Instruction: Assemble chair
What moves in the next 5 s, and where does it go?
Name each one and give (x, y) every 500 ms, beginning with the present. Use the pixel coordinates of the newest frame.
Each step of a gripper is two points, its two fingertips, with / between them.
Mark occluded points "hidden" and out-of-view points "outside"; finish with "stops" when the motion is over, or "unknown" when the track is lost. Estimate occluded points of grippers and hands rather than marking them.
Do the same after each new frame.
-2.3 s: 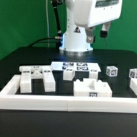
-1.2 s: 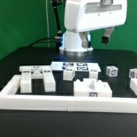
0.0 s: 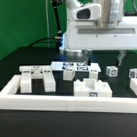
white chair seat: (93, 89) (93, 89) (93, 89) (93, 89) (92, 89) (92, 90) (102, 91) (109, 92) (114, 93) (118, 94) (118, 94)
gripper: (90, 65)/(114, 65) (93, 79)/(116, 79) (92, 87)/(115, 87) (96, 90)/(115, 90) (105, 90)/(107, 90) (106, 90)/(107, 90) (114, 91)/(115, 90) (128, 93)/(129, 92) (133, 94)/(135, 94) (126, 94)/(134, 94) (114, 82)/(136, 82)

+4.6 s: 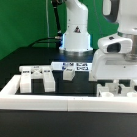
gripper: (122, 93)/(134, 93) (111, 78)/(134, 78) (107, 75)/(130, 74) (92, 71)/(113, 71) (88, 71)/(108, 71) (82, 69)/(102, 70) (82, 70)/(101, 71) (83, 71)/(102, 72) (83, 73)/(102, 74) (83, 75)/(101, 76) (88, 75)/(96, 76)

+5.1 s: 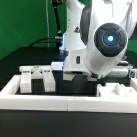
white chair leg: (92, 75) (96, 71) (101, 67) (105, 63) (111, 60) (118, 60) (123, 60) (129, 65) (131, 68) (135, 76) (136, 79)
gripper: (88, 75)/(96, 76) (92, 71)/(101, 71) (96, 70)/(105, 70) (101, 62)/(111, 62) (105, 59)/(115, 59) (115, 54)/(126, 54) (118, 54)/(129, 54) (123, 59)/(135, 58) (125, 61)/(136, 61) (130, 68)/outside (131, 72)/outside

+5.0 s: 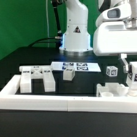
white chair seat: (118, 94) (117, 94) (118, 93) (119, 92) (119, 92) (119, 92) (119, 92) (119, 92) (119, 92) (120, 92) (123, 91)
white chair leg: (136, 79) (135, 82) (135, 83) (136, 83) stops
gripper: (131, 72)/outside (130, 76)/outside (130, 75)/outside (131, 76)/outside (124, 76)/outside (122, 71)/outside (123, 70)/outside (125, 73)/outside (129, 74)/outside (132, 73)/outside (133, 73)/outside

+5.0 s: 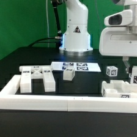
gripper: (133, 73)/outside (133, 73)/outside (131, 72)/outside (126, 71)/outside (126, 73)/outside (128, 74)/outside (134, 73)/outside (133, 73)/outside (134, 73)/outside (136, 73)/outside (131, 71)/outside

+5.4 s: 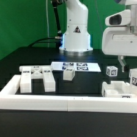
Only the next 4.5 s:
gripper: (128, 72)/outside (126, 74)/outside (127, 75)/outside (134, 74)/outside (133, 74)/outside (134, 74)/outside (136, 73)/outside (128, 72)/outside (128, 73)/outside (130, 76)/outside

